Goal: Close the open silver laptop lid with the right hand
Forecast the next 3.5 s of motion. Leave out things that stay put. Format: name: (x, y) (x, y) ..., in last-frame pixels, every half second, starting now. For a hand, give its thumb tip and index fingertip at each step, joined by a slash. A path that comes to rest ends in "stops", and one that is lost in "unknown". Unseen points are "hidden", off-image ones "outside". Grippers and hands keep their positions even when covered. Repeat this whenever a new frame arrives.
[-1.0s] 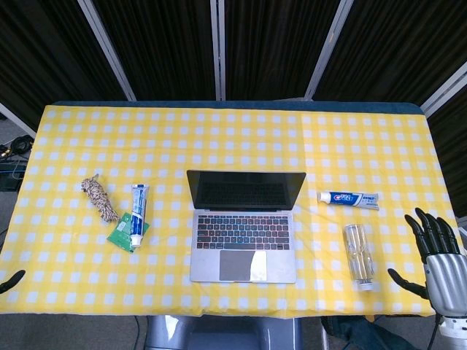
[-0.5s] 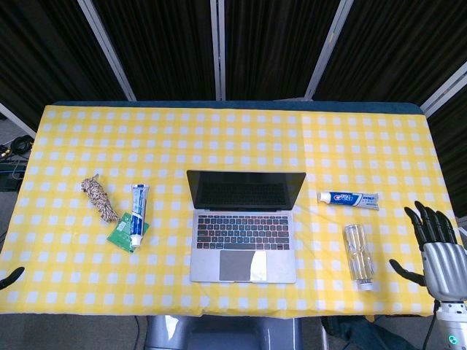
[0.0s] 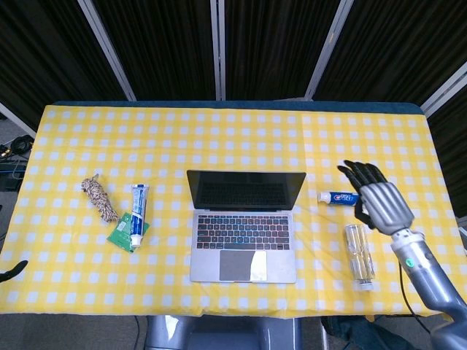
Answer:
silver laptop: (244, 225) (244, 225) (244, 227) (244, 234) (243, 245) stops
left robot hand: (27, 262)/(0, 207) (26, 259)/(0, 204) (26, 259)/(0, 204) (27, 260)/(1, 205) (29, 260)/(4, 206) (30, 261)/(5, 206) (31, 261)/(7, 206) (33, 260)/(10, 206)
right robot hand: (357, 211)/(338, 167) (302, 186)/(279, 157) (287, 198)/(264, 171) (283, 210)/(261, 183) (280, 233)/(254, 214) (272, 269)/(245, 257) (278, 280)/(255, 273) (282, 281)/(262, 276)

